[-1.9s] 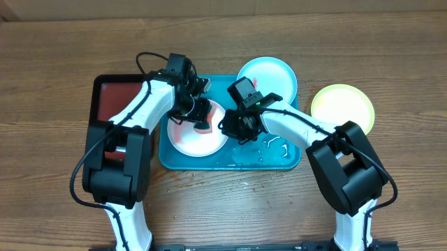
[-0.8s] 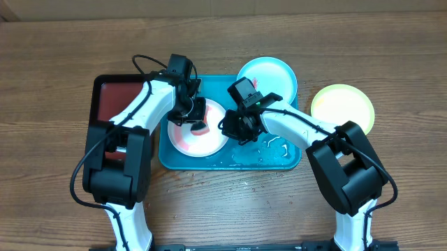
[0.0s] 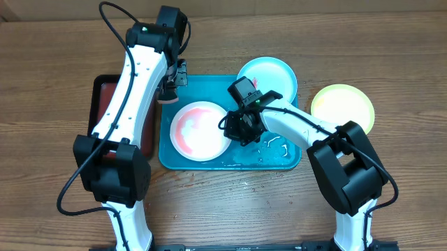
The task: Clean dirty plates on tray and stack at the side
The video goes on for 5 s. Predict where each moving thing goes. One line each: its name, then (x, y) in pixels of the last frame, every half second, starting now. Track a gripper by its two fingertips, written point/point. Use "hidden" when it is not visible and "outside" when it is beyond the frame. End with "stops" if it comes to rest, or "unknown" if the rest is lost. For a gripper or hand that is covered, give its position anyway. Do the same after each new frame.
white plate: (200, 131) (208, 116) (216, 101) (224, 86) (223, 86) (222, 86) (221, 89) (224, 99) (246, 106) (283, 108) (321, 111)
right gripper: (226, 128)/(228, 132) (230, 118)/(235, 119) (235, 108)/(241, 106) (240, 98)/(248, 93) (239, 98)/(247, 93) (238, 98)/(247, 93) (237, 101)/(246, 96) (243, 101)/(250, 101) (269, 101)/(273, 107) (305, 110)/(310, 115) (342, 118)/(347, 124)

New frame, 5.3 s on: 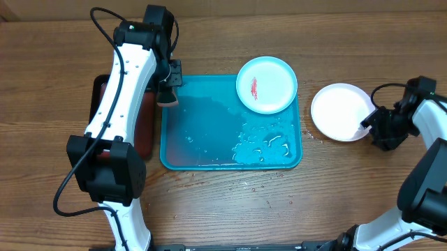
light blue plate: (267, 85) (267, 85) (267, 86) (255, 100) (234, 122) (230, 126) (227, 122) (222, 120) (217, 121) stops
green and pink sponge: (167, 97) (167, 97) (167, 97) (167, 97) (167, 97) (167, 97) (167, 97) (175, 97) (190, 105) (198, 119) (205, 127)
left gripper: (162, 93)/(172, 93) (162, 93)/(172, 93) (162, 93)/(172, 93) (162, 93)/(172, 93) (162, 93)/(172, 93) (162, 93)/(172, 93) (162, 93)/(172, 93) (170, 94)/(180, 94) (185, 102)/(195, 103) (193, 116)/(203, 118) (200, 124)/(210, 125)
right gripper: (364, 123)/(369, 129) (322, 88)/(329, 96) (292, 94)/(298, 100) (273, 105)/(278, 112) (253, 124)/(258, 129) (252, 115)/(256, 121) (251, 113)/(255, 119) (247, 116)/(251, 122) (242, 121)/(246, 125) stops

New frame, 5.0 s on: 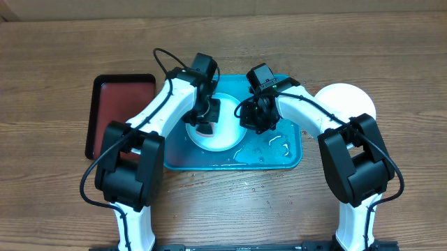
light blue plate: (217, 121) (216, 122) (216, 124) (215, 125) (215, 126) (214, 127) (213, 128) (212, 129) (210, 130) stops
green and pink sponge: (205, 127) (209, 124) (203, 129) (211, 121) (214, 128) (203, 129) (206, 129) (220, 128) (205, 131) (205, 133) (205, 129)
left gripper: (200, 124)/(210, 125) (205, 122)/(214, 123) (198, 126)/(207, 128) (207, 119)/(216, 121) (210, 126)/(219, 128) (199, 126)/(208, 128) (201, 125)/(210, 127) (215, 124)/(224, 126) (200, 128)/(210, 130) (200, 128)/(209, 131) (200, 125)/(209, 128)
right gripper: (242, 121)/(246, 125) (242, 121)/(246, 126) (241, 122)/(245, 127) (241, 124)/(245, 128) (240, 125)/(245, 129) (240, 125)/(244, 130) (239, 126)/(243, 131) (238, 127)/(243, 132) stops

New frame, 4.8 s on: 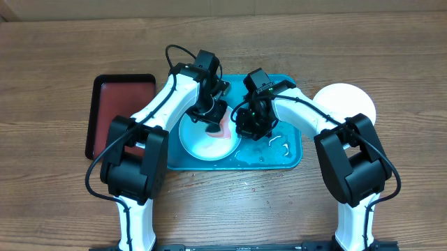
light blue plate: (210, 131) (210, 132) (210, 131) (212, 131) (223, 124) (237, 101) (237, 92) (237, 83) (239, 85) (253, 87) (298, 88)
green and pink sponge: (217, 128) (189, 130) (219, 131) (198, 115) (176, 104) (184, 103) stops
left gripper: (211, 123)/(220, 126) (184, 127)/(193, 130) (214, 127)/(223, 129) (193, 112)/(203, 114) (171, 100)/(180, 100) (180, 99)/(189, 100) stops
right gripper: (236, 128)/(240, 133) (237, 129)/(241, 134) (237, 128)/(241, 133) (238, 128)/(242, 133) (246, 123)/(251, 128) (258, 111)/(264, 114) (255, 101)/(263, 100) (252, 91)/(261, 86) (254, 93)/(263, 89) (274, 91)/(281, 93) (323, 92)/(328, 98)

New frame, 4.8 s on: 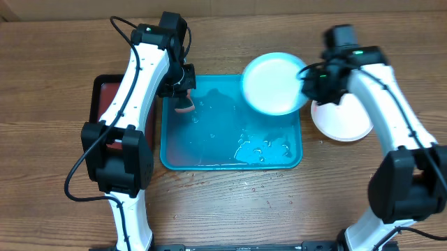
light blue plate: (275, 84) (331, 95) (346, 105) (345, 107) (344, 110) stops
green and pink sponge: (184, 103) (184, 103) (184, 103) (155, 106) (126, 108) (124, 119) (127, 122) (128, 119) stops
left gripper: (180, 99)/(189, 100) (180, 99)/(189, 100) (180, 99)/(189, 100) (150, 102)/(159, 102) (120, 104)/(129, 104) (119, 116)/(129, 115) (122, 121)/(132, 120) (102, 78)/(132, 77) (97, 59)/(136, 57) stops
right gripper: (302, 86)/(307, 91) (354, 102)/(359, 108) (367, 113)/(372, 119) (336, 104)/(343, 111) (305, 95)/(313, 102) (288, 94)/(300, 100) (288, 94)/(300, 100) (296, 72)/(293, 95) (324, 84)/(324, 117) (330, 89)/(331, 128) (329, 91)/(330, 134)

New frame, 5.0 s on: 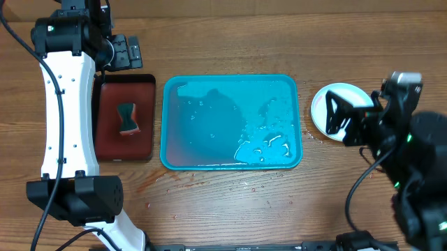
left gripper: (97, 57)/(137, 54) (97, 57)/(137, 54) (97, 57)/(137, 54) (97, 57)/(137, 54) (95, 55)/(135, 52) (61, 52)/(110, 46) (55, 94)/(114, 93) (95, 130)/(147, 132) (110, 139)/(156, 141) (114, 142)/(159, 144) (119, 144)/(161, 147)
right gripper: (329, 91)/(330, 134) (318, 131)/(358, 126) (314, 139)/(353, 133) (312, 144)/(349, 138) stops

